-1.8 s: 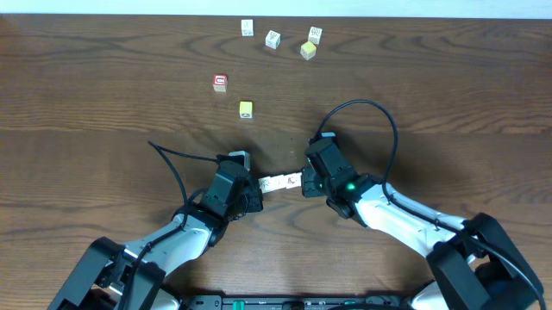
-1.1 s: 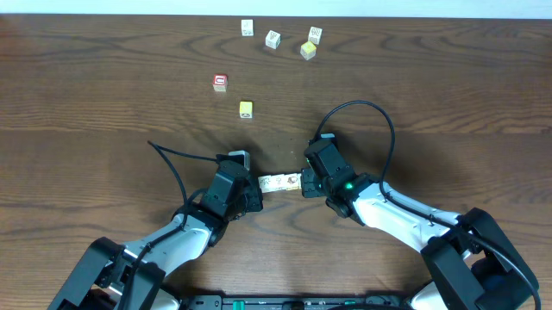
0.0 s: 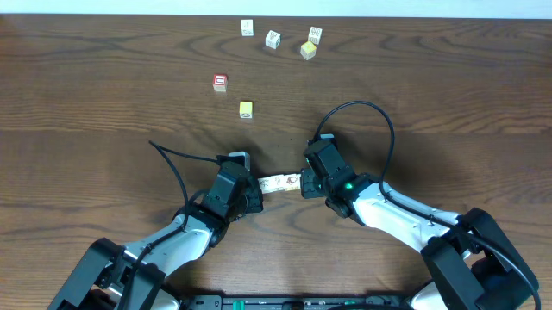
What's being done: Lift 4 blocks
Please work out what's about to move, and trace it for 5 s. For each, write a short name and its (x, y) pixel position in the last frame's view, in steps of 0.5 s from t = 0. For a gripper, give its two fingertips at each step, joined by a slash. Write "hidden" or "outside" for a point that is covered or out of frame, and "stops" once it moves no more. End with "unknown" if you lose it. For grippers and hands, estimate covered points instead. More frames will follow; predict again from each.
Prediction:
robot's right gripper: (308, 174)/(308, 174) (307, 176)/(307, 176) (306, 176)/(306, 176) (306, 177)/(306, 177) (306, 181)/(306, 181) (309, 183)/(309, 183) (310, 183)/(310, 183) (311, 185)/(311, 185) stops

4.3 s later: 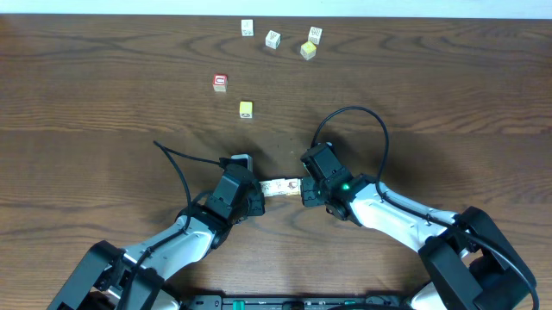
robot's left gripper: (256, 189)/(258, 189) (255, 189)/(257, 189) (255, 189)/(257, 189) (255, 189)/(257, 189) (254, 189)/(255, 188) (244, 184)/(246, 183) (195, 130)/(205, 128) (104, 186)/(120, 183) (95, 188)/(136, 178) (79, 196)/(121, 180) (63, 207)/(104, 186)
robot's right gripper: (311, 185)/(311, 185) (312, 186)/(312, 186) (316, 186)/(316, 186) (321, 181)/(321, 181) (329, 170)/(329, 170) (329, 172)/(329, 172) (325, 158)/(325, 158) (339, 95)/(356, 93) (378, 72)/(433, 72) (379, 87)/(433, 85) (379, 92)/(433, 90)

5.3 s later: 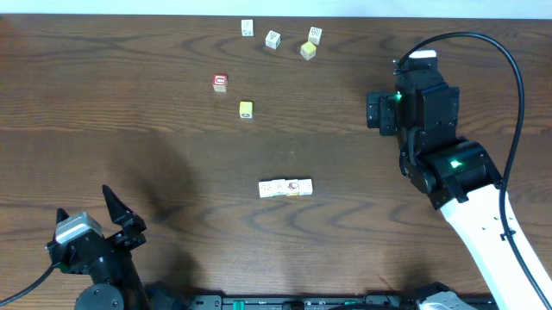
robot's left gripper: (63, 209)/(104, 187) (63, 209)/(104, 187) (54, 182)/(95, 165) (101, 166)/(145, 161) (137, 174)/(173, 171) (141, 177)/(177, 174) stops
robot's right gripper: (379, 93)/(433, 90) (379, 93)/(433, 90) (379, 93)/(433, 91) (380, 95)/(433, 92) (379, 95)/(433, 92) (379, 95)/(433, 92) (379, 95)/(433, 92) (379, 94)/(433, 92) (439, 137)/(486, 147) (429, 163)/(467, 173) (423, 170)/(464, 183)

